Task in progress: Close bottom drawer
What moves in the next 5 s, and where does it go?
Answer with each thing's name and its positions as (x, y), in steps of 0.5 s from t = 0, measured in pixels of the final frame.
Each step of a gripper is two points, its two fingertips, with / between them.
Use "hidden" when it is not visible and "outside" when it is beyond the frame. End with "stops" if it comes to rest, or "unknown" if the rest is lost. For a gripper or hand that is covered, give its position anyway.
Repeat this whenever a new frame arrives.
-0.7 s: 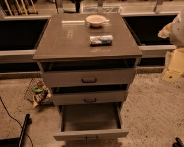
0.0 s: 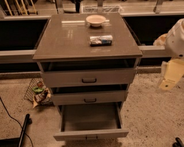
robot gripper: (154, 44)/(160, 90) (149, 51)/(155, 96) (139, 60)/(146, 103) (125, 74)/(133, 112) (119, 79)/(128, 115) (114, 84)/(124, 119) (104, 96)/(114, 128) (100, 101)/(111, 131) (100, 105)/(110, 133) (99, 110)/(109, 137) (99, 120)/(105, 139)

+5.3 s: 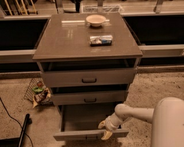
grey drawer with black handle: (91, 122) (91, 122) (91, 122) (91, 122) (91, 122) (91, 122) (91, 122) (91, 120) (90, 116) stops
robot gripper: (99, 128)/(102, 139) (100, 132)/(101, 136) (101, 136)/(101, 138) (102, 138)/(104, 140) (104, 140)/(105, 142) (103, 138)/(106, 144) (103, 137)/(106, 146) (103, 134)/(108, 146) (103, 126)/(114, 146) (103, 127)/(109, 141) (104, 128)/(105, 131)

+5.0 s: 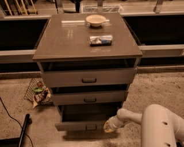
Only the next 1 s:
grey drawer with black handle: (90, 116) (90, 113) (90, 111)
robot gripper: (104, 128)/(105, 131) (104, 122)/(106, 128) (103, 116)/(108, 134)

